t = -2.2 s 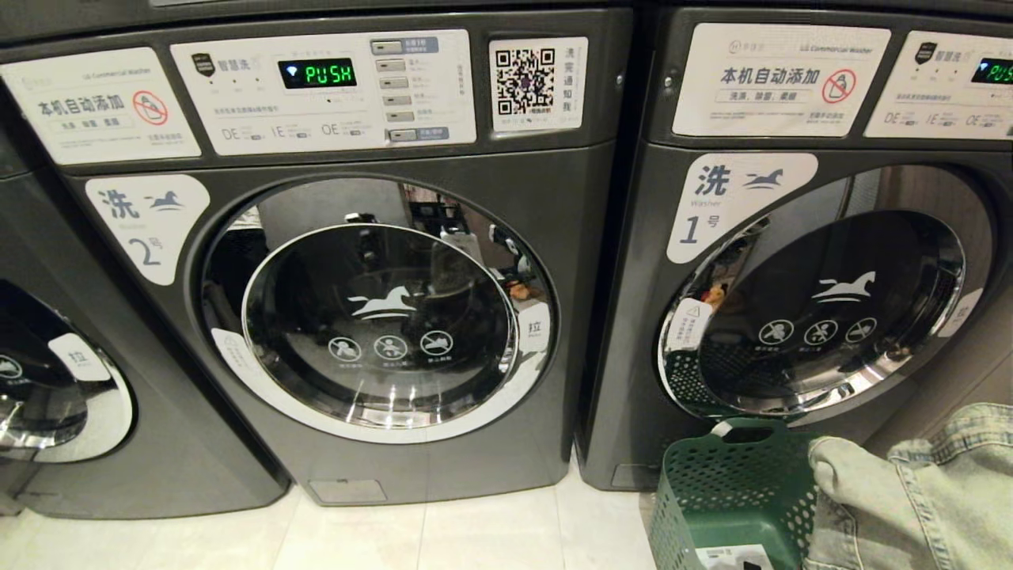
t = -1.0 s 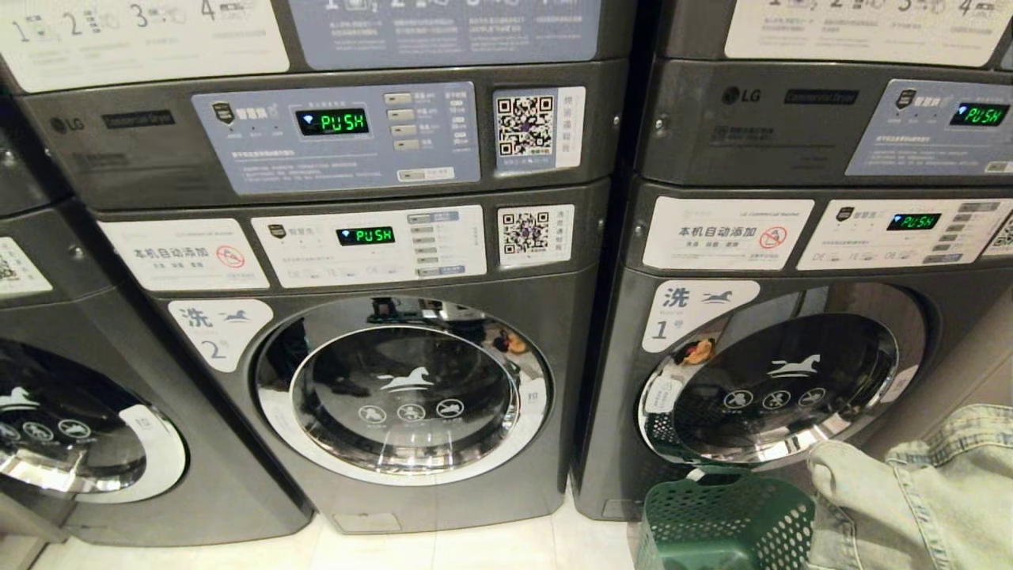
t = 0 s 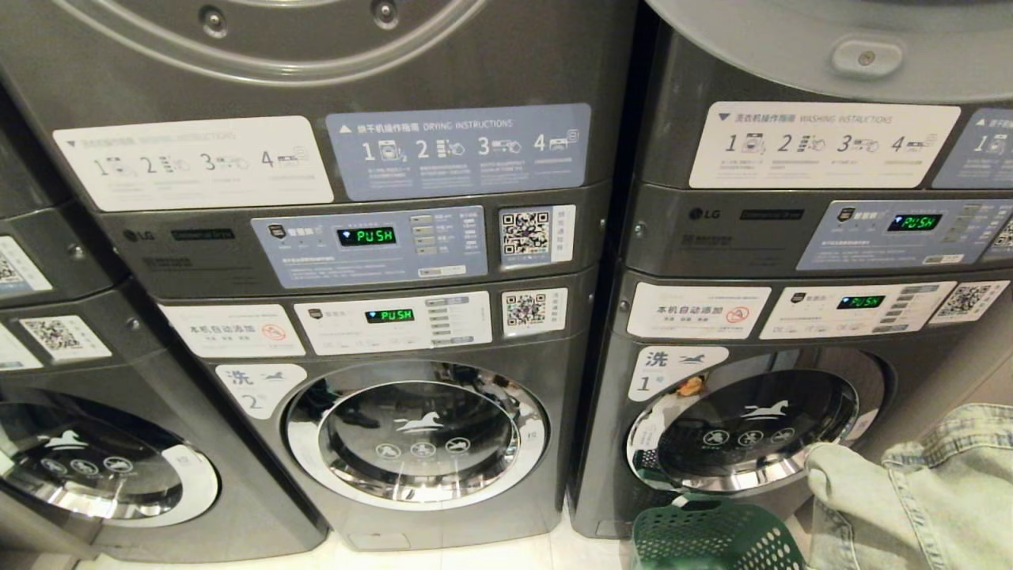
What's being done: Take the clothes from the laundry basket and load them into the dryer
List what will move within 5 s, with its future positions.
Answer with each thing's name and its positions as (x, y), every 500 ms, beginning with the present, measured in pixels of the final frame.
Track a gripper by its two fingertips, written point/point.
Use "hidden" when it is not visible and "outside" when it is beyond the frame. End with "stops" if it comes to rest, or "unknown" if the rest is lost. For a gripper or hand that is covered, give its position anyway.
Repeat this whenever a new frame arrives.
round dryer door: (855, 35) (837, 60) (826, 77) (818, 88) (814, 95) (811, 100) (808, 104) (806, 108) stops

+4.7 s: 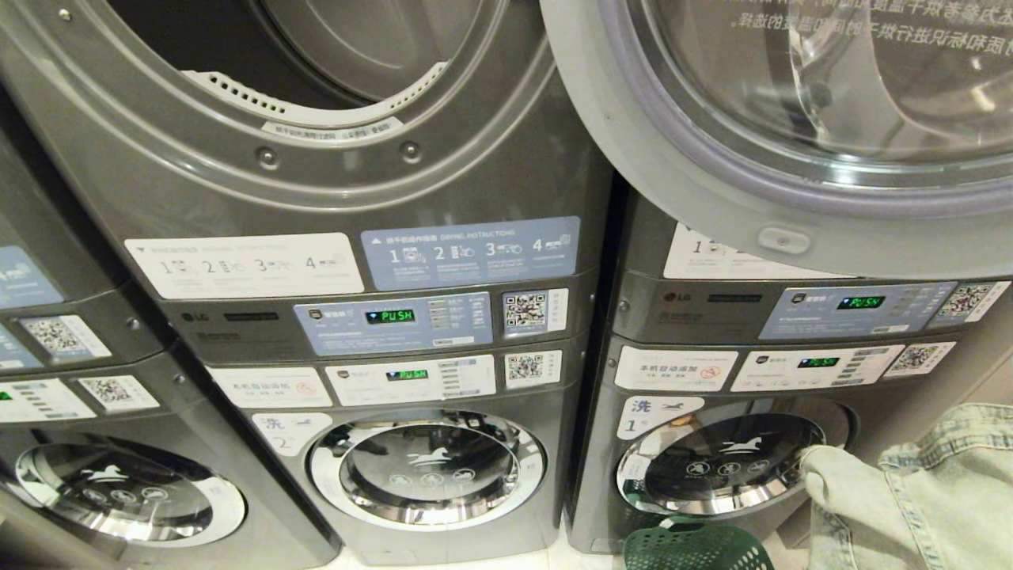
light denim garment: (918, 503) (918, 503) (918, 503) (917, 503) (916, 503) (916, 503) (915, 503) (913, 503) (915, 500) (952, 418) (951, 153)
round dryer door: (802, 114) (812, 115) (856, 116) (900, 112) (946, 100) (965, 104) (977, 99) hidden hidden hidden hidden
right gripper: (810, 458)/(820, 480) (812, 458)/(821, 480) (811, 458)/(820, 480) (809, 459)/(819, 481) (809, 459)/(818, 481) (807, 461)/(817, 483) (804, 462)/(814, 484) (797, 468)/(807, 490) (799, 462)/(809, 484) (862, 348)/(868, 374) (901, 127)/(907, 155)

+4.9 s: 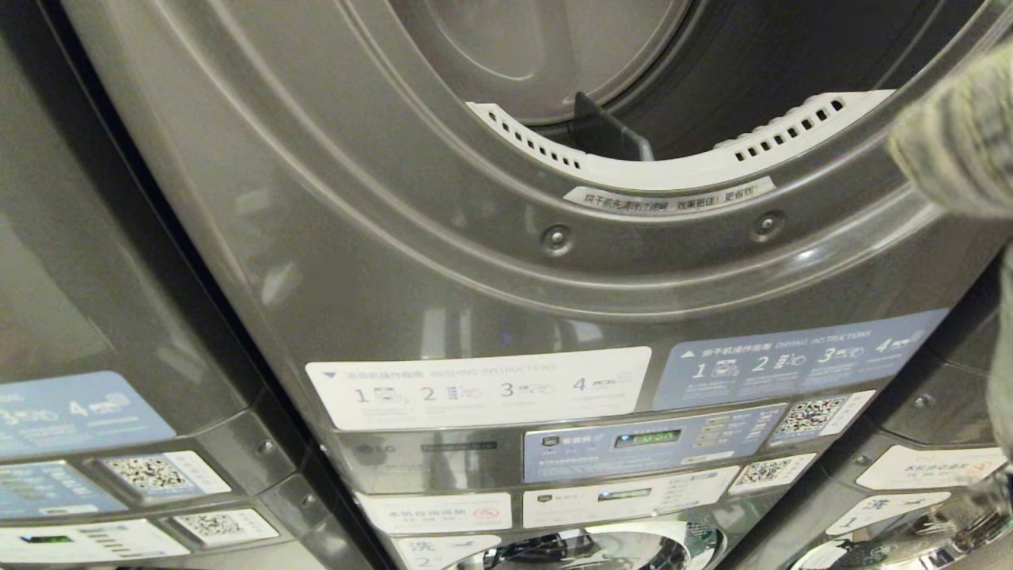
light denim garment: (973, 166) (888, 115) (741, 66) (652, 37) (624, 41) (625, 119) (627, 133) stops
right gripper: (901, 127)/(907, 155) outside outside outside outside outside outside (744, 0)/(757, 3) (916, 320)/(911, 336) outside outside

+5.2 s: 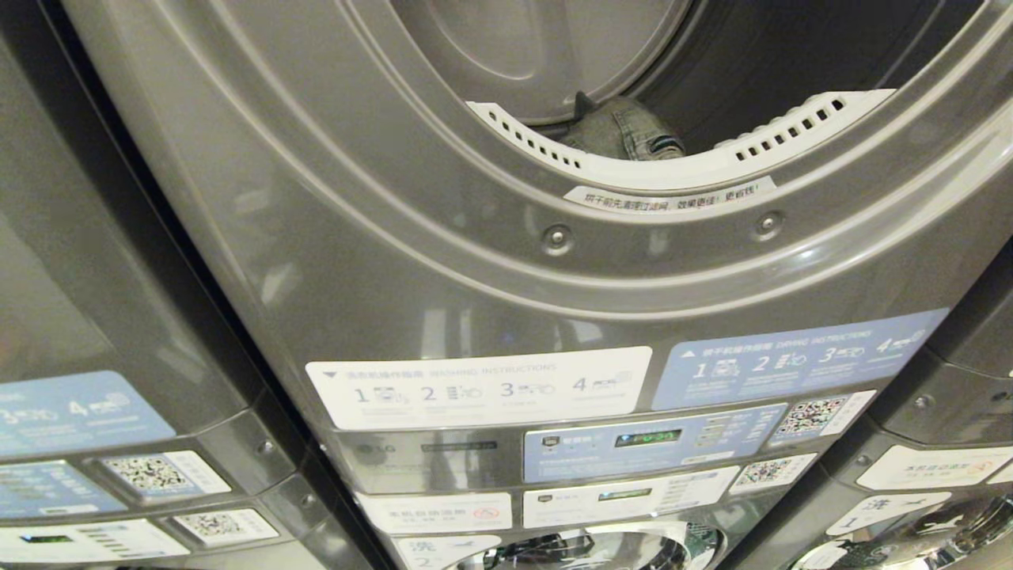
light denim garment: (627, 131) (627, 131) (627, 131) (627, 131) (625, 129) (615, 115) (604, 101) (601, 95) (599, 102) (594, 128) (592, 130)
round dryer door: hidden hidden hidden hidden hidden hidden (959, 95) (959, 96) (955, 98) (938, 104) (935, 104)

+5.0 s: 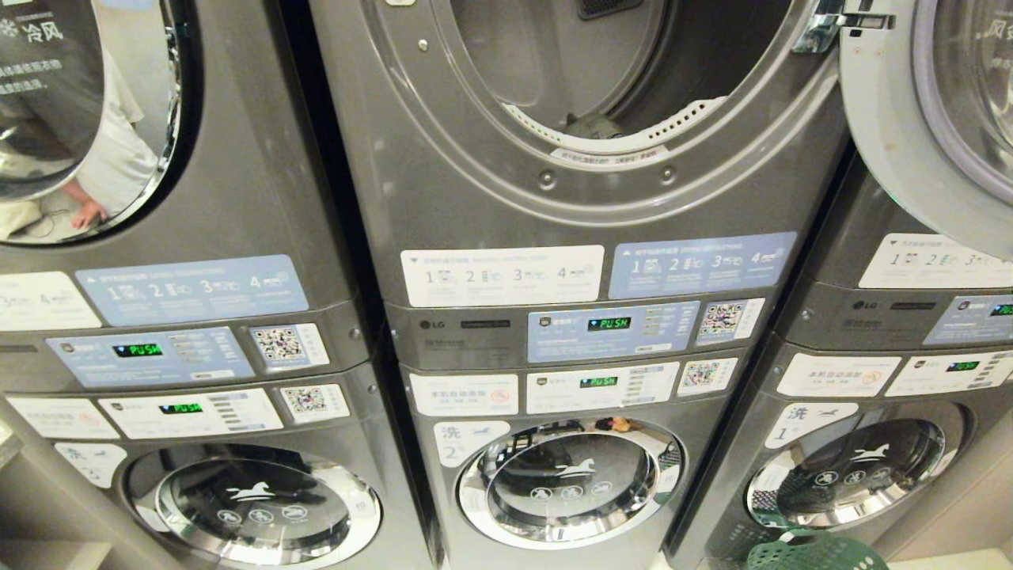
light denim garment: (592, 130) (552, 131) hidden hidden hidden hidden hidden hidden hidden hidden hidden
round dryer door: (935, 104) (904, 110) (862, 108) (819, 106) (776, 103) (752, 103) (744, 103) stops

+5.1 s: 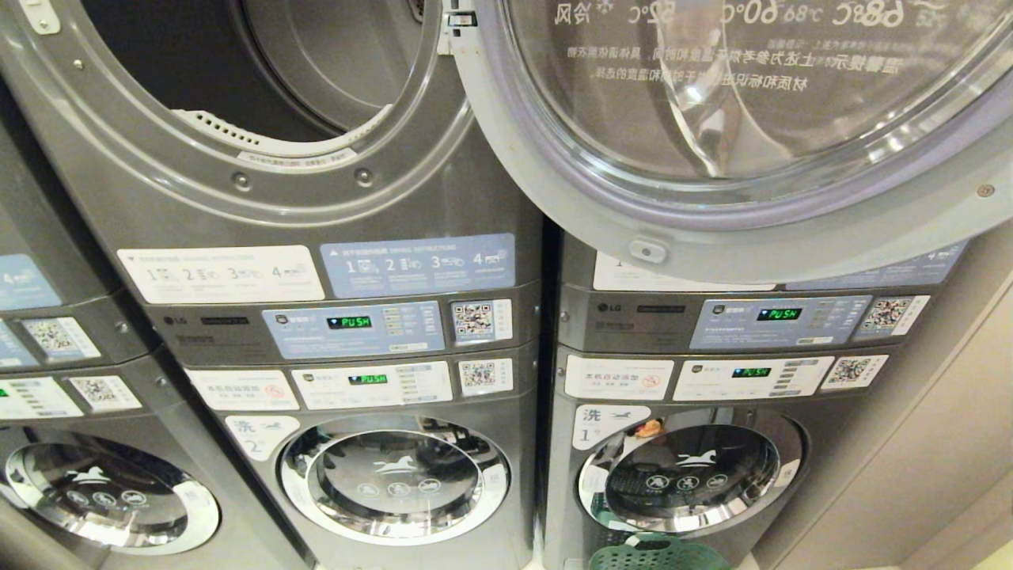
round dryer door: (744, 106) (744, 110) (744, 111) (744, 111) (744, 111) (743, 122) (741, 136) (741, 151) (741, 166) (739, 178) (735, 187)

